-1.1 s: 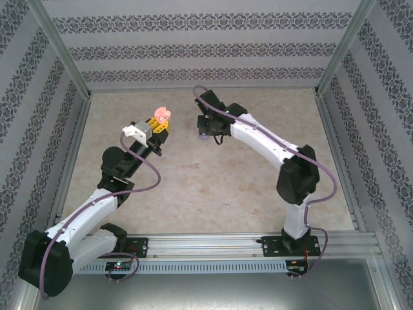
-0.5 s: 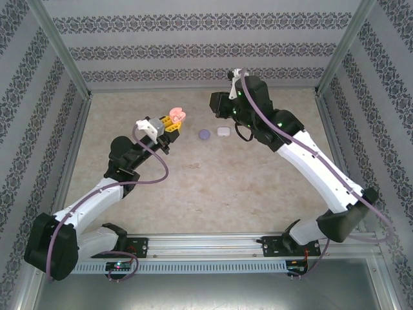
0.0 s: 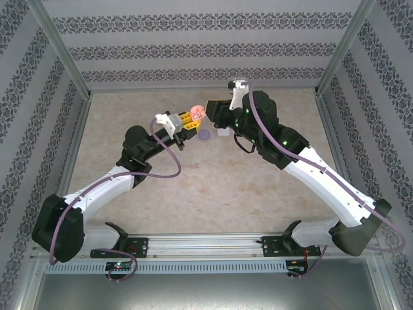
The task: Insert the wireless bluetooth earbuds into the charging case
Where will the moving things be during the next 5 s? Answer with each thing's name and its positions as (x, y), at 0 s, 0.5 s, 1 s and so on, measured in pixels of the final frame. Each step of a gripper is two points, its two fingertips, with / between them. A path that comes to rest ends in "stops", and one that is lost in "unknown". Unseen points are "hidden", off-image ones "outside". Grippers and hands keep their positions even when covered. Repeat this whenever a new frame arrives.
pink round charging case: (198, 113) (202, 115) (202, 115) (202, 115) (203, 116) (204, 116) (205, 116) (205, 116) (205, 117) (208, 123) (214, 132)
pink earbud: hidden hidden hidden hidden hidden hidden (208, 118) (208, 118) (208, 119) (211, 125) (216, 134)
robot's left gripper: (198, 117)/(200, 120) (202, 118)/(204, 122) (203, 119)/(205, 123) (203, 120)/(205, 124) (203, 120)/(205, 124) (204, 120)/(206, 124) (204, 120)/(206, 124) (205, 121)/(207, 124) (205, 121)/(207, 124) (206, 123)/(208, 127) (214, 139)/(216, 142)
robot's right gripper: (208, 103)/(213, 103) (204, 107)/(209, 106) (205, 110)/(209, 109) (203, 111)/(208, 110) (202, 113)/(207, 111) (209, 105)/(224, 104) (226, 101)/(235, 103) (219, 109)/(222, 110) (214, 111)/(216, 111) (224, 101)/(227, 102) (210, 108)/(213, 108)

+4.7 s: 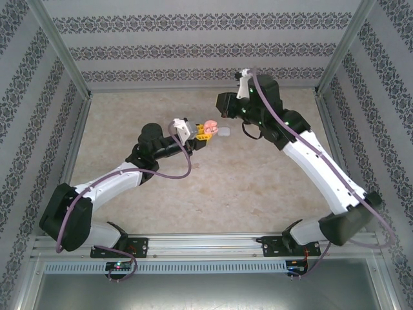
pink round charging case: (210, 127) (216, 135) (219, 137) (219, 138) hidden hidden hidden hidden (210, 156) stops
pink earbud: (213, 130) (218, 137) (221, 139) hidden hidden hidden hidden hidden hidden hidden hidden
robot's left gripper: (209, 131)/(211, 135) (216, 141)/(217, 145) (218, 140)/(219, 144) (218, 140)/(219, 143) (216, 136)/(217, 140) (212, 149)/(215, 151) (215, 156)/(217, 156) (208, 157)/(214, 157) (192, 153)/(207, 154) (164, 123)/(187, 128) (122, 130)/(148, 132)
robot's right gripper: (217, 99)/(220, 100) (209, 110)/(211, 110) (209, 117)/(211, 117) (215, 129)/(217, 129) (245, 128)/(247, 128) (262, 151)/(264, 152) (265, 149)/(267, 150) (264, 144)/(270, 147) (262, 137)/(276, 143) (269, 129)/(292, 137) (282, 129)/(307, 136)

